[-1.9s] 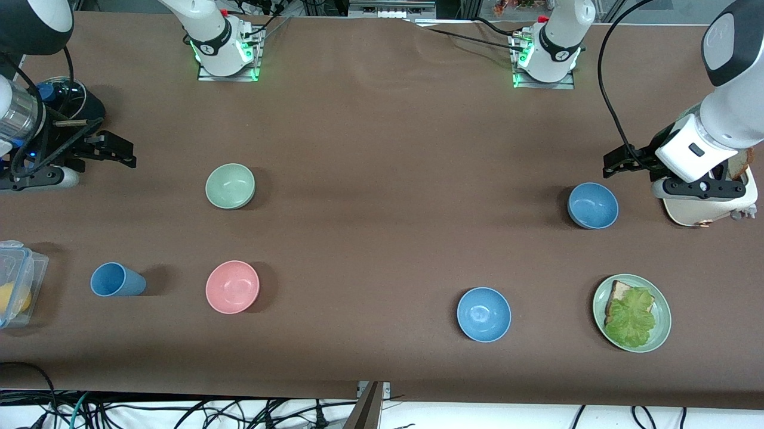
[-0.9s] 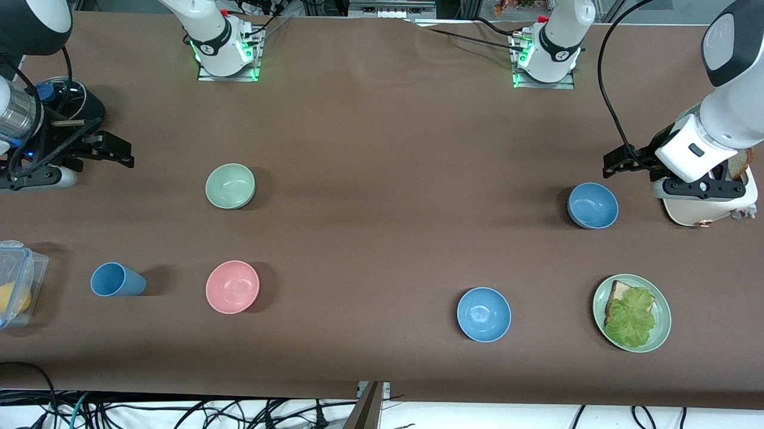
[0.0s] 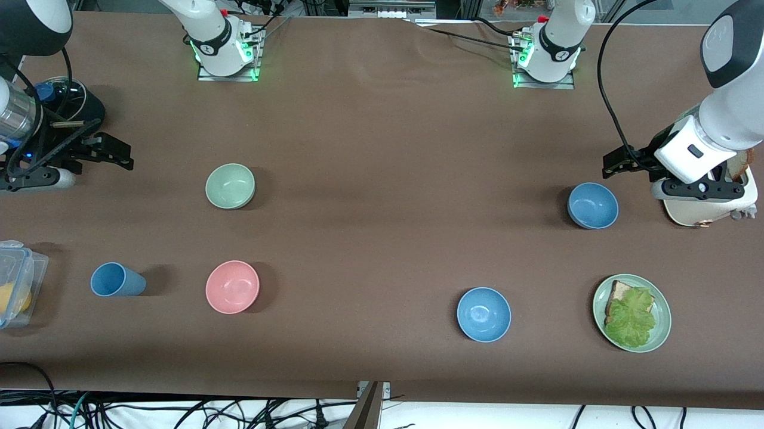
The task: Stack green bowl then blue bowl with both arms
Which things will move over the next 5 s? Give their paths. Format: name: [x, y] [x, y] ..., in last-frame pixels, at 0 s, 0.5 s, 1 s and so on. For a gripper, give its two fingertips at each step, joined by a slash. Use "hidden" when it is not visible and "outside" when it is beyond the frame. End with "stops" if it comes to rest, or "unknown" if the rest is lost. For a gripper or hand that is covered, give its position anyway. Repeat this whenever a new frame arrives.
green bowl: [230, 186] [230, 186] [230, 186] [230, 186] [230, 186] [230, 186] [230, 186] [230, 186] [230, 186] [236, 192] [274, 203]
robot's right gripper: [83, 169]/[130, 166] [83, 169]/[129, 166] [82, 169]/[128, 166] [84, 170]/[130, 166] [106, 179]/[149, 176] [126, 175]/[166, 172] [155, 165]/[190, 161] [178, 189]/[210, 186] [191, 197]/[219, 195] [211, 197]/[216, 197] [236, 203]/[237, 203]

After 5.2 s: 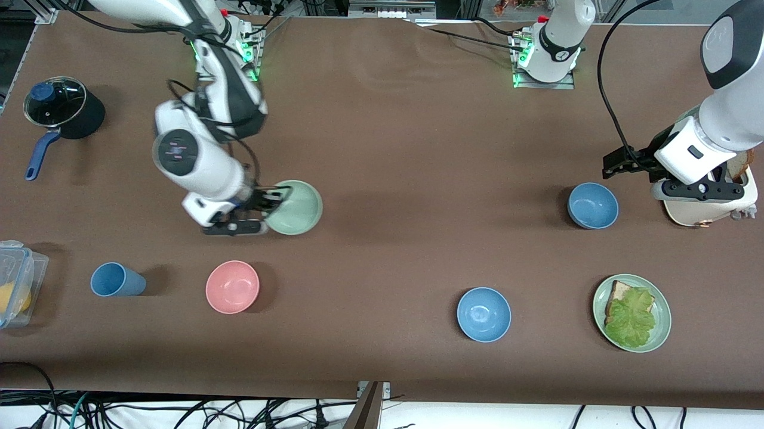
green bowl: [294, 207] [397, 213] [426, 213] [423, 217] stops
robot's left gripper: [605, 174]/[648, 177] [605, 175]/[648, 177] [605, 175]/[648, 177] [605, 175]/[648, 177] [605, 175]/[647, 177] [602, 171]/[645, 174] [607, 165]/[648, 169] [607, 200]/[645, 207] [606, 213]/[639, 223] [594, 203]/[618, 212] [608, 212]/[610, 213]
robot's right gripper: [266, 210]/[268, 209] [375, 210]/[377, 210] [402, 210]/[404, 210] [397, 215]/[402, 216] [379, 222]/[400, 226] [292, 229]/[328, 237] [167, 203]/[209, 207] [111, 154]/[155, 155] [101, 154]/[146, 155] [91, 156]/[138, 157] [87, 156]/[134, 157]

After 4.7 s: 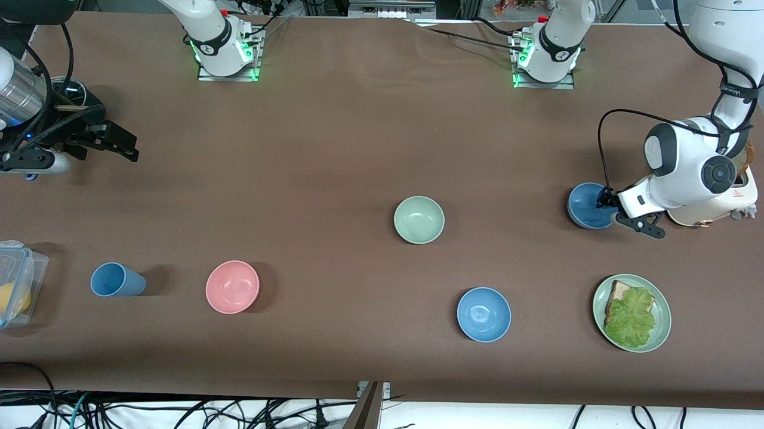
blue bowl: [593, 206] [595, 203] [587, 200] [528, 196] [461, 195] [420, 200] [415, 208] [417, 216] stops
robot's left gripper: [598, 205]/[615, 212] [611, 215]/[612, 215] [615, 211]/[617, 212] [551, 205]/[553, 206] [484, 199]/[485, 200] [438, 208]/[439, 209] [436, 215]/[437, 215] [439, 220]/[441, 221] [432, 220]/[453, 229] [483, 221]/[520, 231] [559, 198]/[605, 202]

